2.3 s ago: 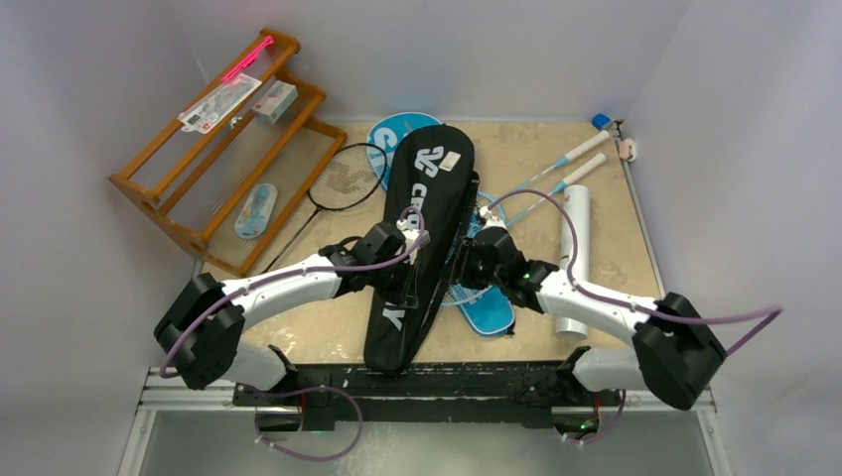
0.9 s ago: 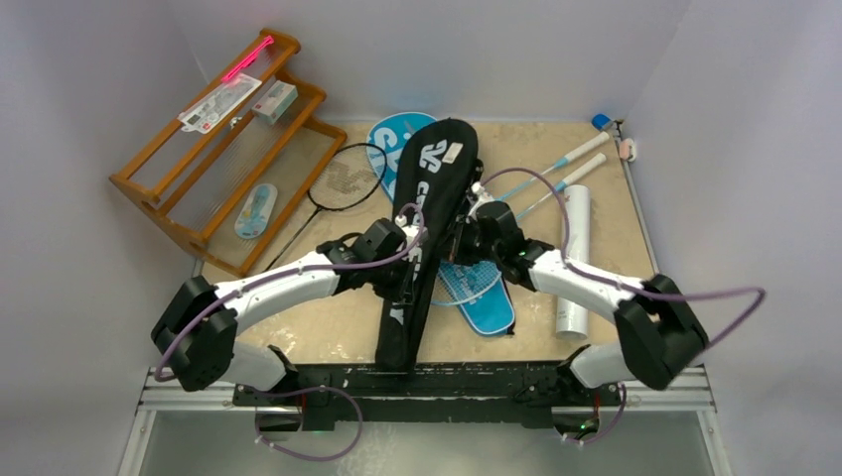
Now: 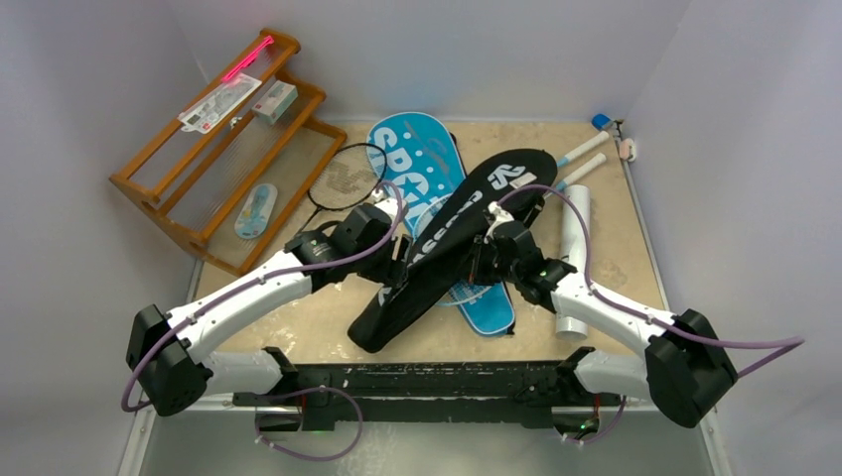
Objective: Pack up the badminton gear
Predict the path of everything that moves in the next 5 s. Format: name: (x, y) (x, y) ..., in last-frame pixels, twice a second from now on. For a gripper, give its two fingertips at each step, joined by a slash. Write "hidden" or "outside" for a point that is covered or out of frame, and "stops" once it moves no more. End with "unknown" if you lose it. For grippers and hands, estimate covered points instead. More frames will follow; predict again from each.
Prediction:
black Crossway racket bag: (457, 242) (452, 244) (447, 247) (450, 248) (449, 248) (444, 243) (439, 238) stops
black badminton racket: (304, 226) (304, 226) (304, 226) (304, 226) (308, 229) (326, 228) (354, 218) (383, 219) (409, 223) (422, 223) (422, 220)
robot's left gripper: (378, 265)/(404, 274) (305, 229)/(339, 233) (307, 211)/(340, 222) (297, 229)/(315, 237) (306, 230)/(308, 231) (333, 225)/(335, 226) (357, 223)/(359, 224) (391, 215)/(392, 215) (420, 219)/(421, 219) (429, 216)/(431, 216) (427, 213)/(428, 213)
robot's right gripper: (456, 272)/(456, 272) (453, 275)/(453, 275) (453, 281)/(453, 281) (453, 280)/(453, 280) (453, 280)/(453, 280) (439, 271)/(439, 271) (442, 269)/(453, 270) (431, 258)/(443, 254) (408, 253)/(417, 248) (413, 242)/(417, 240) (414, 242)/(426, 240)

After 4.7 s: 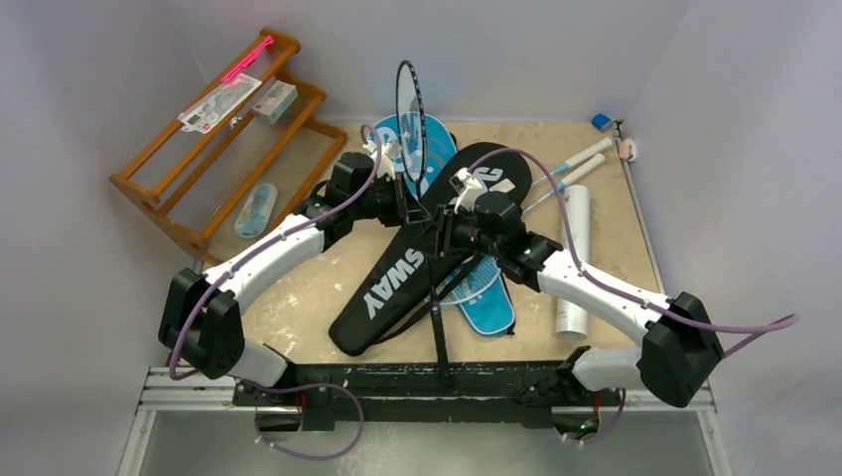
black badminton racket: (424, 221) (420, 220) (427, 222) (451, 234) (469, 237) (496, 252) (515, 264) (517, 263) (515, 268) (509, 277) (507, 283)
robot's left gripper: (429, 216)/(430, 216) (425, 215)/(427, 215) (425, 217)/(435, 216) (371, 226)/(401, 226) (355, 233)/(386, 236) (403, 213)/(428, 226) (424, 257)/(440, 274) (419, 261)/(438, 283) (417, 262)/(432, 279) (414, 260)/(414, 261) (409, 253)/(421, 266)
robot's right gripper: (413, 243)/(421, 242) (419, 240)/(432, 238) (421, 247)/(421, 247) (446, 251)/(446, 251) (460, 259)/(460, 259) (487, 273)/(487, 273) (506, 283)/(506, 283) (508, 283)/(508, 283) (508, 286)/(508, 286) (502, 289)/(502, 289) (498, 302)/(498, 302)

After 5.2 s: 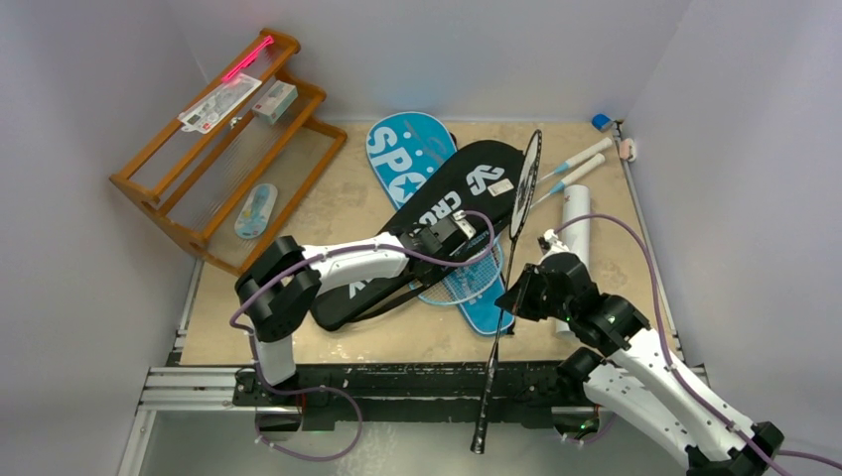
black Crossway racket bag: (430, 226) (429, 220) (428, 220) (428, 220) (426, 220) (424, 220) (420, 214) (417, 214) (417, 217) (423, 220) (425, 224)
black badminton racket: (507, 285) (507, 287) (505, 286) (504, 285) (495, 296) (483, 312) (477, 331) (472, 343) (462, 337) (456, 318) (450, 308)
robot's left gripper: (410, 257)/(424, 271) (405, 254)/(413, 262) (401, 248)/(407, 254) (403, 251)/(410, 259) (404, 249)/(405, 250) (400, 229)/(402, 230) (398, 221)/(399, 221) (393, 216)/(395, 217) (404, 215)/(405, 215) stops
robot's right gripper: (498, 302)/(498, 302) (498, 303)/(498, 303) (497, 302)/(497, 302) (495, 302)/(495, 302) (494, 304)/(494, 304) (474, 332)/(474, 332) (472, 348)/(472, 348) (466, 355)/(466, 355) (451, 334)/(451, 334) (448, 310)/(448, 310) (442, 304)/(442, 304)

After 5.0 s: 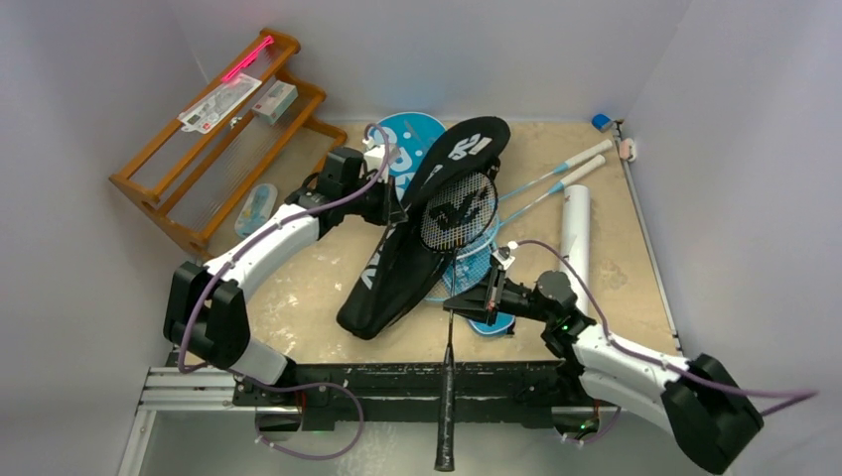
black badminton racket: (451, 309) (433, 287) (428, 258) (436, 238) (439, 230) (438, 226) (444, 228) (444, 230) (445, 230) (437, 234) (437, 235)
robot's left gripper: (407, 217)/(408, 218) (417, 227)/(418, 227) (423, 239)/(424, 240) (425, 240)/(426, 241) (434, 246)/(435, 247) (433, 250)/(437, 252) (411, 240)/(431, 254) (396, 246)/(419, 261) (401, 252)/(403, 253) (434, 253)/(435, 254) (443, 270)/(444, 271)
robot's right gripper: (443, 304)/(443, 304) (425, 286)/(425, 286) (422, 251)/(422, 251) (432, 228)/(432, 228) (430, 221)/(430, 221) (429, 220)/(432, 223) (435, 224)/(437, 226) (434, 227)/(436, 228) (434, 226)/(435, 228) (430, 228)/(430, 228) (428, 230)/(429, 231)

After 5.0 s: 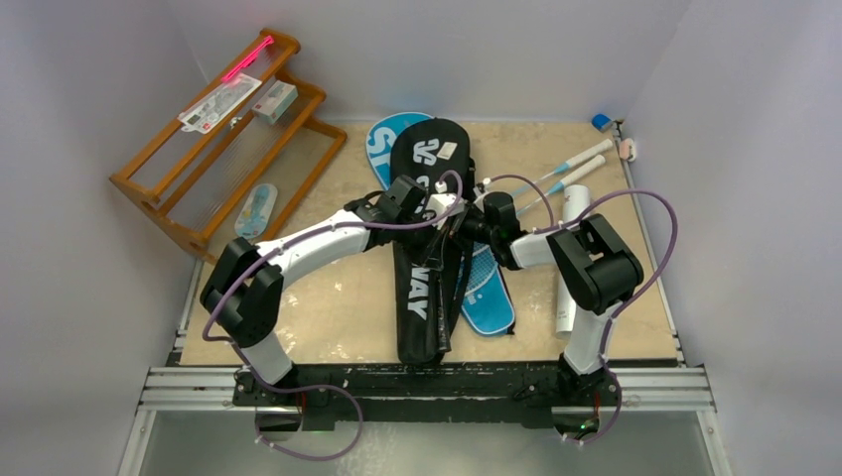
robot's left gripper: (443, 270)/(444, 271) (450, 266)/(451, 267) (446, 267)/(447, 268) (447, 259)/(447, 259) (444, 271)/(444, 271) (433, 272)/(433, 272) (431, 265)/(432, 266) (430, 265)/(431, 266) (428, 267)/(429, 268) (420, 263)/(422, 264) (411, 234)/(416, 237)
robot's right gripper: (428, 231)/(429, 231) (427, 234)/(427, 235) (432, 234)/(433, 235) (438, 229)/(439, 230) (439, 226)/(444, 229) (449, 233)/(455, 237) (450, 265)/(456, 268) (444, 263)/(450, 265) (441, 259)/(441, 259) (448, 248)/(448, 248) (464, 243)/(464, 243)

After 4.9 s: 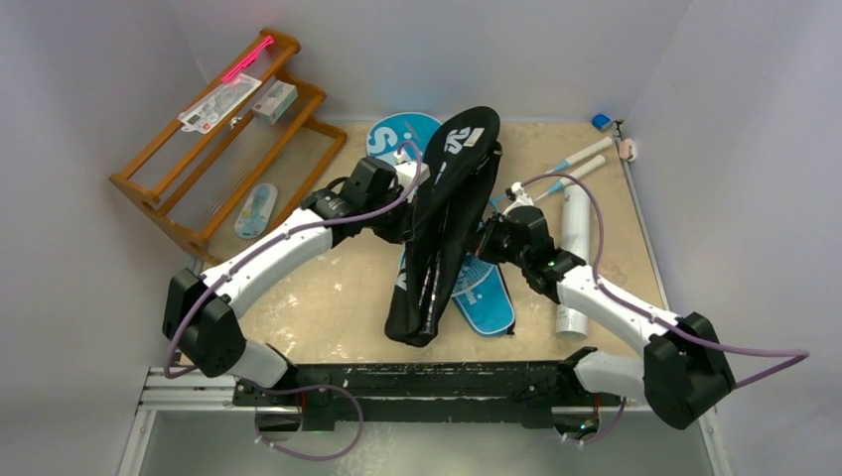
black Crossway racket bag: (442, 221) (455, 230) (455, 230) (455, 230) (457, 230) (464, 232) (463, 234) (456, 236) (448, 239) (440, 245) (433, 253)
black badminton racket: (443, 226) (457, 235) (457, 235) (457, 235) (458, 236) (464, 237) (463, 239) hidden hidden hidden hidden
robot's left gripper: (413, 236)/(414, 236) (421, 254)/(443, 271) (427, 274)/(455, 295) (428, 287)/(461, 306) (421, 302)/(438, 310) (407, 302)/(421, 308) (426, 296)/(452, 309) (424, 296)/(453, 313) (418, 292)/(420, 293) (391, 302)/(393, 303) (382, 311)/(384, 312)
robot's right gripper: (464, 243)/(464, 243) (464, 250)/(464, 250) (464, 250)/(464, 250) (464, 250)/(464, 250) (464, 250)/(464, 250) (465, 253)/(465, 253) (462, 252)/(462, 252) (459, 252)/(459, 252) (455, 253)/(464, 256) (492, 218)/(515, 233) (516, 204)/(535, 221)

